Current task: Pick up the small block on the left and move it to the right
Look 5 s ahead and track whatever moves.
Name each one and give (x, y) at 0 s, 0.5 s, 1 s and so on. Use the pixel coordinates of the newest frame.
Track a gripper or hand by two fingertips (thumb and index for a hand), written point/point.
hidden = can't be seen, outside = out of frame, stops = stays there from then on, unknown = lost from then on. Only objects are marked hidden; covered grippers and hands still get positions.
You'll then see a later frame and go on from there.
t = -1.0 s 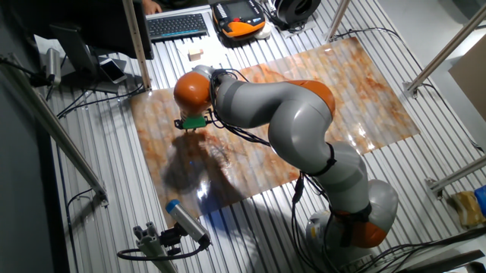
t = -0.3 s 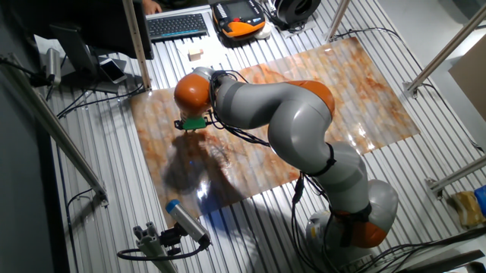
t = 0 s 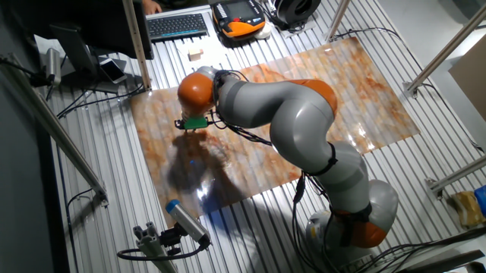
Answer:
gripper: (187, 129)/(193, 128) (186, 128)/(194, 128) (184, 128)/(195, 127) (183, 125)/(194, 124) (190, 115)/(197, 115) (200, 104)/(205, 103) (215, 97)/(215, 97) (225, 98)/(225, 98) (230, 101)/(230, 101) stops

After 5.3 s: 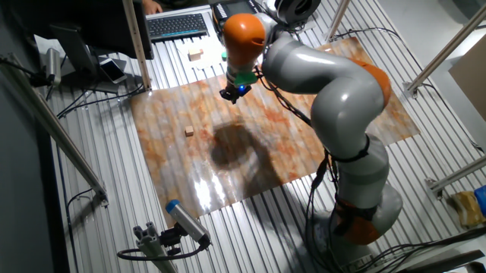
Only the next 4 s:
human hand: (161, 11)/(153, 13) (161, 11)/(153, 13) (161, 11)/(153, 13) (161, 11)/(153, 13) (161, 11)/(153, 13) (161, 11)/(153, 13) (161, 11)/(153, 13) (165, 3)/(158, 6) (184, 6)/(181, 14)

